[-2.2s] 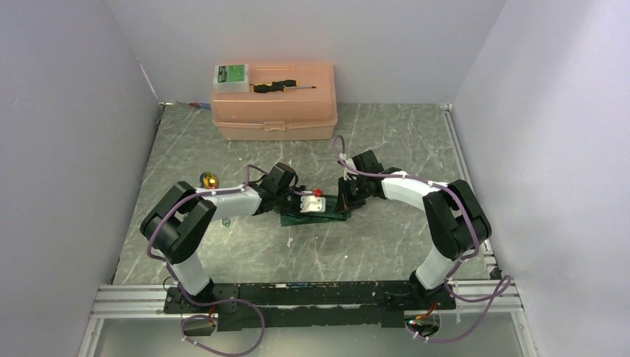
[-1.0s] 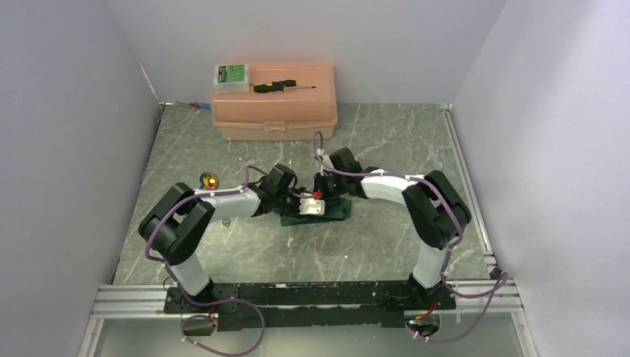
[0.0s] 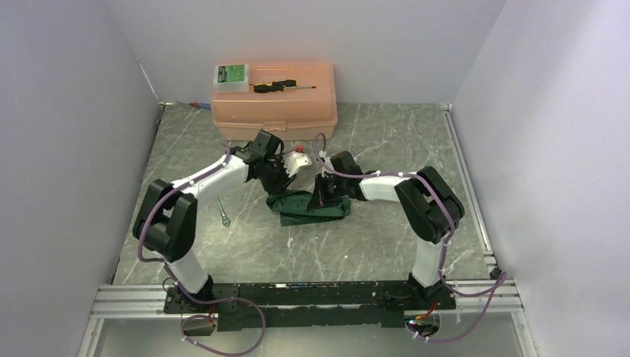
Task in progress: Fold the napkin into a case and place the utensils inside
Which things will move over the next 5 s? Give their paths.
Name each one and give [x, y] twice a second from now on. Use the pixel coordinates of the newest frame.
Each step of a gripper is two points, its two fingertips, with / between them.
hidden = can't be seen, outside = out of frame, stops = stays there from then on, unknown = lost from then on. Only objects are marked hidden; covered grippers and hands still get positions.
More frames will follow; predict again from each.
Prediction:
robot's left gripper: [282, 188]/[284, 192] [285, 198]/[285, 199] [287, 197]/[288, 200] [285, 190]/[288, 200] [285, 199]/[285, 199] [291, 207]/[291, 207] [287, 214]/[287, 214] [288, 213]/[288, 213] [288, 213]/[288, 213] [288, 213]/[288, 213] [291, 195]/[291, 208]
robot's right gripper: [309, 208]/[309, 208] [310, 208]/[310, 208] [312, 208]/[312, 208] [311, 208]/[312, 208] [311, 208]/[312, 208] [312, 209]/[312, 209] [309, 209]/[309, 209] [298, 202]/[298, 202] [297, 203]/[297, 203] stops

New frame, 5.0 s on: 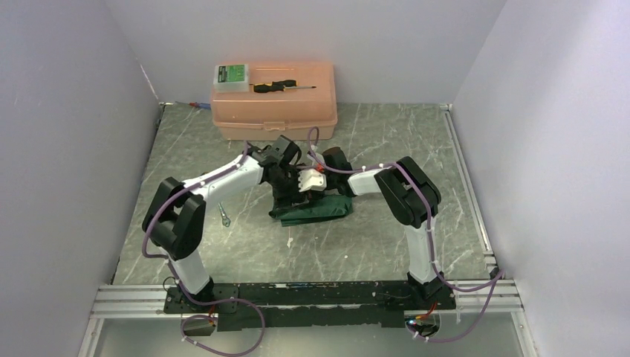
dark green napkin: [312, 209] [311, 210] [312, 210] [315, 210] [319, 210] [326, 206] [318, 210] [310, 203] [306, 214] stops
robot's left gripper: [291, 190]/[292, 210] [284, 203]/[282, 227] [287, 205]/[285, 229] [289, 205]/[289, 209] [295, 208]/[295, 208] [302, 215]/[302, 215] [300, 219]/[300, 219] [296, 212]/[296, 212] [290, 224]/[290, 223] stops
robot's right gripper: [293, 201]/[293, 201] [293, 201]/[293, 201] [293, 201]/[293, 201] [293, 201]/[293, 201] [306, 196]/[306, 196] [332, 178]/[334, 178] [336, 184]/[338, 183] [328, 213]/[331, 213] [305, 196]/[306, 196] [314, 184]/[318, 184] [303, 210]/[303, 210]

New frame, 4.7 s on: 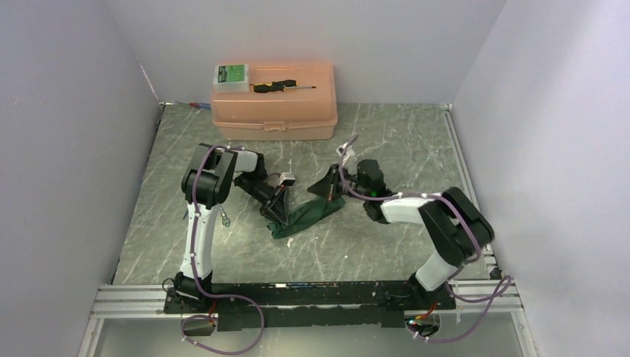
robot's left gripper: [288, 226]/[289, 226] [286, 228]/[289, 225] [265, 206]/[279, 212] [261, 205]/[274, 220] [262, 205]/[273, 216] [258, 194]/[269, 205] [248, 175]/[263, 188] [186, 176]/[206, 176] [205, 177]/[219, 177] [210, 193]/[226, 194] [234, 192]/[239, 193]
robot's right gripper: [307, 189]/[308, 189] [302, 210]/[302, 210] [300, 204]/[300, 204] [306, 200]/[306, 200] [302, 200]/[302, 200] [301, 207]/[302, 207] [295, 187]/[298, 186] [286, 187]/[290, 185] [292, 191]/[296, 189] [295, 195]/[299, 193] [299, 196]/[301, 195]

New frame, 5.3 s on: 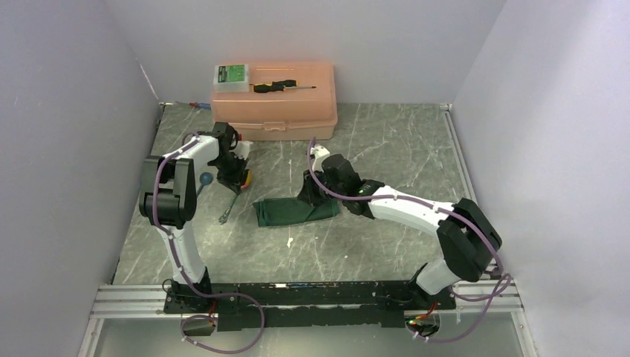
iridescent metal spoon: [235, 195] [243, 195] [247, 198] [247, 198] [247, 197] [249, 186] [260, 172] [273, 179] [276, 182] [278, 183] [281, 185]
robot's left gripper: [240, 192]/[240, 192] [246, 190]/[246, 190] [247, 188]/[247, 188] [241, 192]/[251, 196] [248, 192]/[248, 193] [252, 184]/[252, 184] [267, 169]/[267, 169] [282, 179]/[282, 179] [285, 181]/[285, 181] stops
robot's right gripper: [298, 197]/[301, 196] [277, 189]/[285, 186] [264, 176]/[274, 173] [279, 191]/[289, 188] [292, 181]/[301, 178] [293, 179]/[302, 175] [304, 168]/[309, 153] [304, 164]/[304, 147] [302, 161]/[301, 147] [296, 163]/[296, 159] [296, 162]/[296, 162]

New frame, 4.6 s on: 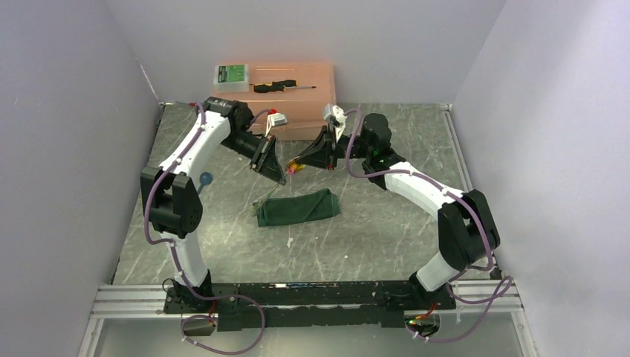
iridescent metal spoon: [279, 183] [282, 185] [315, 197] [337, 206] [344, 208] [337, 206] [328, 207] [324, 208] [321, 208] [317, 209] [310, 209]
robot's left gripper: [286, 182]/[286, 182] [281, 181]/[286, 183] [261, 175]/[276, 184] [259, 196]/[273, 207] [257, 202]/[271, 213] [257, 202]/[271, 214] [256, 203]/[271, 216] [245, 196]/[259, 213] stops
robot's right gripper: [295, 161]/[295, 160] [301, 166]/[301, 166] [338, 182]/[339, 182] [367, 198]/[367, 198] [371, 201]/[371, 201] [364, 195]/[364, 195] [354, 199]/[355, 199] [350, 200]/[350, 200] [349, 201]/[350, 201] [346, 203]/[346, 203] [336, 204]/[336, 205]

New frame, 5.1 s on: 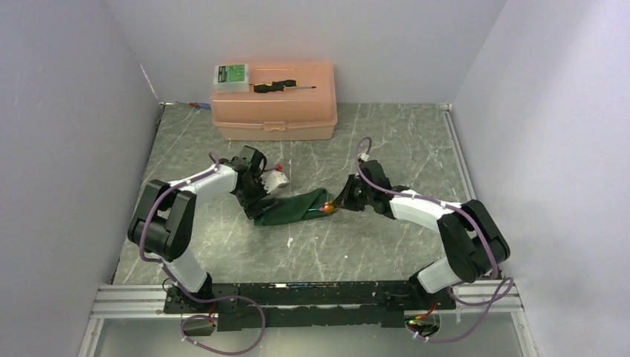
blue spoon: hidden hidden hidden hidden [197, 194] [197, 194] [197, 194] [206, 199] [239, 184] [259, 187] [266, 189]
robot's left gripper: [246, 196]/[256, 216] [246, 195]/[256, 216] [246, 195]/[256, 216] [244, 197]/[254, 217] [219, 182]/[235, 197] [190, 195]/[211, 203] [192, 198]/[210, 205] [206, 202]/[206, 202] [233, 192]/[233, 192] [256, 193]/[256, 193] [261, 194]/[261, 194]
robot's right gripper: [334, 204]/[334, 204] [326, 201]/[326, 201] [322, 204]/[330, 205] [332, 191]/[344, 191] [336, 190]/[349, 190] [340, 190]/[348, 191] [341, 188]/[345, 188] [340, 189]/[342, 189] [319, 178]/[328, 178] [292, 169]/[303, 171] [288, 170]/[296, 172]

